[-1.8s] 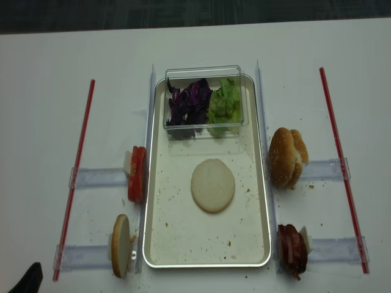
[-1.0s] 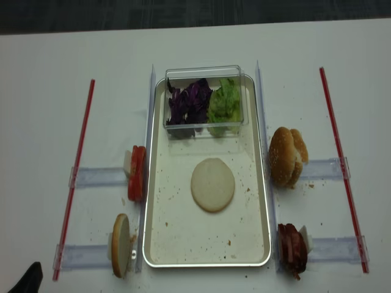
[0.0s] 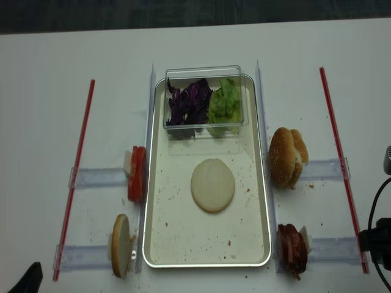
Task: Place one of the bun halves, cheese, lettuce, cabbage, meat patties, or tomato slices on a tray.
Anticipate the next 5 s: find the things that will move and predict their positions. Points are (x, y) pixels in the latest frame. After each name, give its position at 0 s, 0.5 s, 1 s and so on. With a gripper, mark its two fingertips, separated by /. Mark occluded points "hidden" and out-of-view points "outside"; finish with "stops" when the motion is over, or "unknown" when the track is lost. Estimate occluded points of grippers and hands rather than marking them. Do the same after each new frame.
right gripper: outside (363, 243)/(390, 240) (347, 187)/(380, 185) (330, 127)/(365, 124) (314, 90)/(347, 87) (288, 87)/(319, 83) (264, 86)/(294, 83) (246, 90)/(272, 86) (228, 95)/(250, 90) (217, 97)/(234, 93) (224, 102)/(230, 100)

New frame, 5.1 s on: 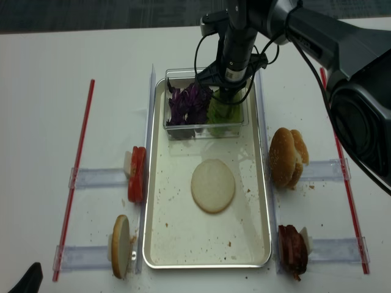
green lettuce leaf: (227, 101) (227, 95) (226, 81) (226, 80) (231, 114) (236, 148) (216, 171) (213, 188) (211, 189) stops
right gripper: (226, 103)/(229, 102) (224, 92)/(226, 91) (223, 76)/(226, 75) (224, 74)/(227, 73) (229, 108)/(232, 107) (234, 142)/(237, 140) (214, 167)/(217, 165) (209, 180)/(212, 178) (201, 192)/(223, 173) (191, 182)/(225, 154) (182, 154)/(219, 123)

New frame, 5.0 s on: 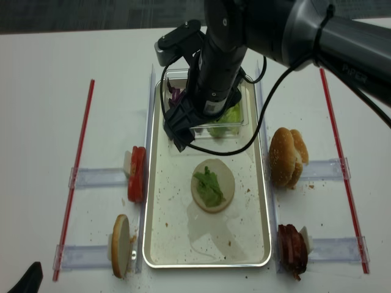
right gripper: (181, 151)/(219, 120) (243, 93)/(282, 79) (320, 65)/(364, 65) (323, 91)/(368, 90) (335, 137)/(378, 137) (354, 199)/(390, 199) (373, 247)/(390, 247) outside outside outside outside

